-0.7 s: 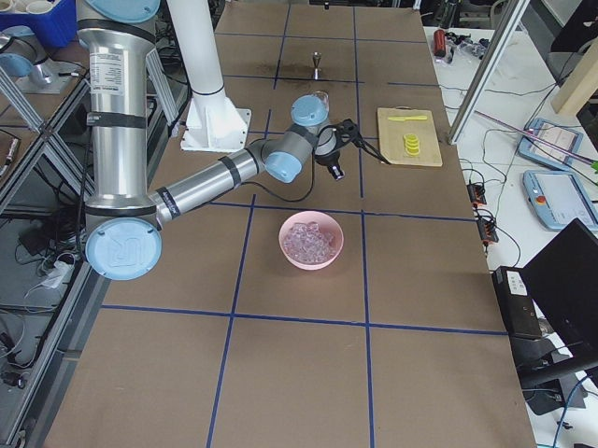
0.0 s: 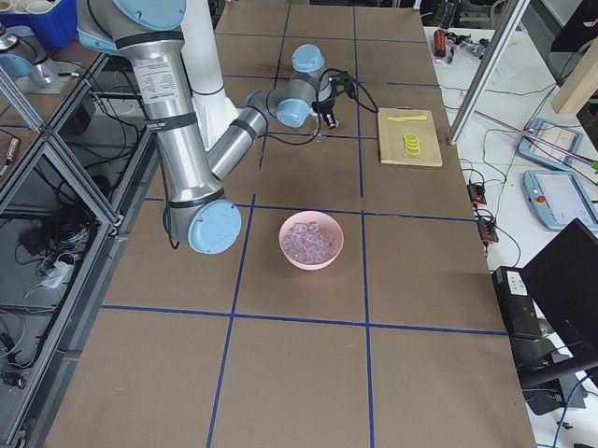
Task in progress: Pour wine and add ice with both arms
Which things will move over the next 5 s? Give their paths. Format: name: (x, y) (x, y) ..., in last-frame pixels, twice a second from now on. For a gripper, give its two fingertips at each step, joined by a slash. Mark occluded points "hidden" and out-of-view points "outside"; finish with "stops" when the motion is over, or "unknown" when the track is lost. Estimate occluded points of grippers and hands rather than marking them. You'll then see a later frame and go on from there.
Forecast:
clear ice cube: (334, 127) (325, 108) (318, 91) (318, 93) (318, 97) (318, 105) (319, 112) stops
robot's right gripper: (330, 125)/(332, 129) (317, 99)/(318, 103) (315, 87)/(316, 91) (317, 89)/(318, 92) (313, 90)/(315, 96) (312, 83)/(317, 96) (337, 94)/(345, 108) (366, 134)/(381, 150) (371, 198)/(389, 219) (340, 258)/(353, 286) (324, 278)/(334, 309)

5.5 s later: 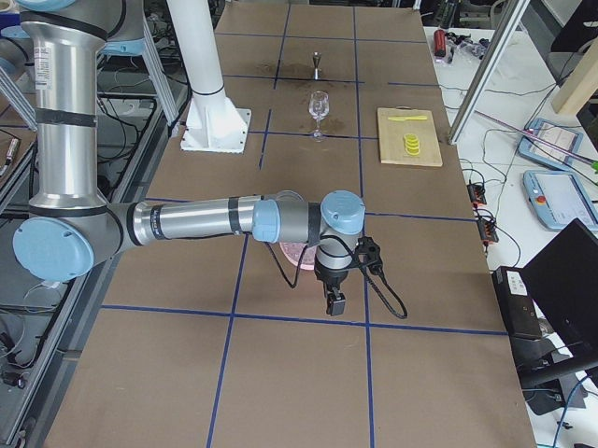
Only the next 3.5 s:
robot's right gripper: (321, 280)/(330, 311) (319, 281)/(328, 312) (310, 287)/(317, 319) (311, 277)/(315, 309) stops

